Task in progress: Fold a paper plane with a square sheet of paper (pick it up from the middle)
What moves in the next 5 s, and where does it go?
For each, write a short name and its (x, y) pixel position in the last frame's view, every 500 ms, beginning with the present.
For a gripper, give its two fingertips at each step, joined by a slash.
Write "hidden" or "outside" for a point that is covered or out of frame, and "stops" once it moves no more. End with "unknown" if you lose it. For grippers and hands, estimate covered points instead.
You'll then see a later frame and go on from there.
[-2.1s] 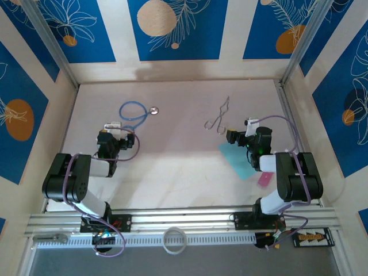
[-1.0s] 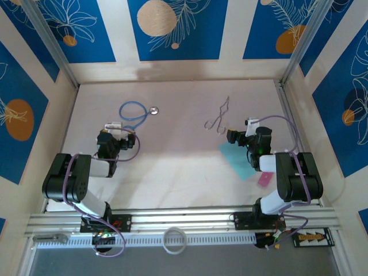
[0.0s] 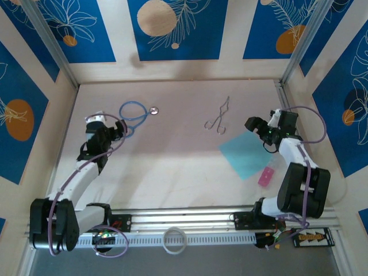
light blue square paper: (247, 155) (246, 155) (231, 160) (209, 167) (196, 167) (191, 167) (189, 166) (180, 163) (172, 162) stops
pink and clear pill box: (269, 171) (269, 171) (262, 174) (252, 179) (249, 180) stops
robot's left gripper: (100, 128)/(120, 122) (109, 138)/(126, 130) (114, 140)/(130, 132) (117, 141)/(133, 133) (120, 142)/(135, 134) (125, 144)/(138, 136) (126, 144)/(139, 136) (125, 145)/(139, 137) (126, 146)/(140, 139) (139, 150)/(154, 147) (155, 154)/(171, 153)
robot's right gripper: (247, 124)/(260, 133) (243, 142)/(252, 153) (229, 149)/(240, 159) (199, 157)/(208, 169) (185, 154)/(196, 164) (195, 163)/(208, 171) (186, 160)/(200, 166) (176, 160)/(189, 159) (171, 159)/(180, 156) (173, 153)/(182, 151) (195, 149)/(209, 150)

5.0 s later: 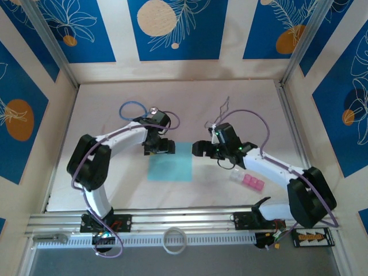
light blue square paper: (170, 162) (170, 162) (170, 162) (170, 162) (170, 162) (170, 162) (170, 161) (172, 160) (186, 153) (190, 150) (187, 154)
robot's left gripper: (155, 154)/(170, 153) (160, 156)/(177, 156) (160, 158)/(177, 159) (160, 157)/(178, 158) (161, 158)/(178, 158) (161, 158)/(177, 158) (162, 158)/(176, 158) (168, 156)/(175, 156) (181, 148)/(186, 147) (185, 147)/(188, 144) (180, 156)/(185, 153)
robot's right gripper: (195, 149)/(209, 150) (196, 154)/(209, 157) (195, 154)/(209, 157) (195, 155)/(209, 158) (197, 155)/(210, 159) (197, 155)/(211, 159) (198, 155)/(212, 159) (201, 152)/(215, 156) (209, 144)/(222, 150) (206, 140)/(215, 145) (201, 146)/(208, 150)

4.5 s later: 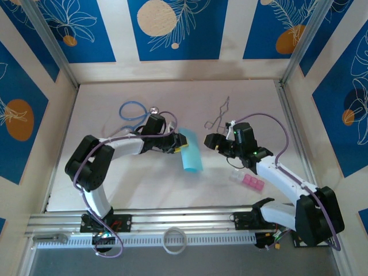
light blue square paper: (190, 150) (187, 154) (183, 158) (181, 159) stops
robot's left gripper: (185, 147)/(188, 145) (180, 156)/(185, 153) (173, 155)/(181, 152) (169, 156)/(176, 154) stops
robot's right gripper: (205, 140)/(215, 145) (201, 146)/(208, 150) (199, 148)/(207, 152) (197, 150)/(205, 154) (196, 151)/(204, 155) stops

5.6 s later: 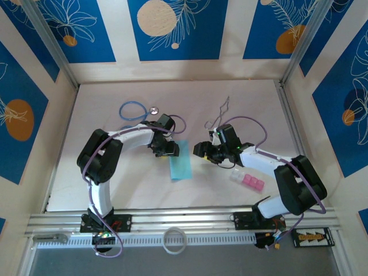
robot's left gripper: (166, 156)/(175, 156) (166, 156)/(175, 156) (166, 156)/(175, 156) (166, 156)/(175, 156) (166, 156)/(175, 156) (166, 156)/(175, 156) (162, 145)/(171, 143) (174, 150)/(175, 150) (175, 156)/(175, 156) (171, 159)/(171, 159) (176, 164)/(176, 164)
robot's right gripper: (194, 152)/(203, 156) (195, 155)/(200, 157) (195, 157)/(199, 158) (193, 159)/(193, 159) (184, 157)/(184, 157) stops

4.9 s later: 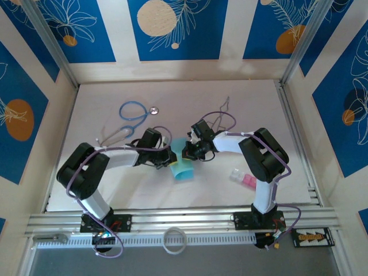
robot's left gripper: (177, 161)/(177, 161) (172, 168)/(172, 168) (174, 173)/(175, 173) (168, 179)/(169, 178) (175, 173)/(176, 173) (171, 180)/(172, 180) (172, 172)/(173, 171) (175, 156)/(176, 155) (172, 153)/(174, 152) (171, 149)/(172, 148) (172, 147)/(174, 146)

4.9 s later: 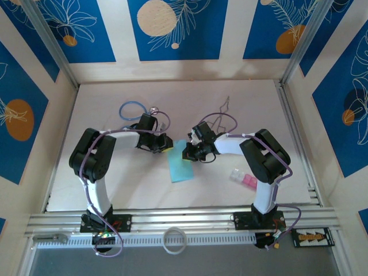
robot's left gripper: (171, 148)/(173, 147) (170, 147)/(172, 147) (167, 144)/(168, 144) (163, 138)/(165, 137) (173, 148)/(174, 147) (170, 153)/(172, 152) (174, 158)/(176, 157) (172, 165)/(174, 164) (177, 177)/(179, 176) (172, 182)/(175, 182) (172, 172)/(174, 171)

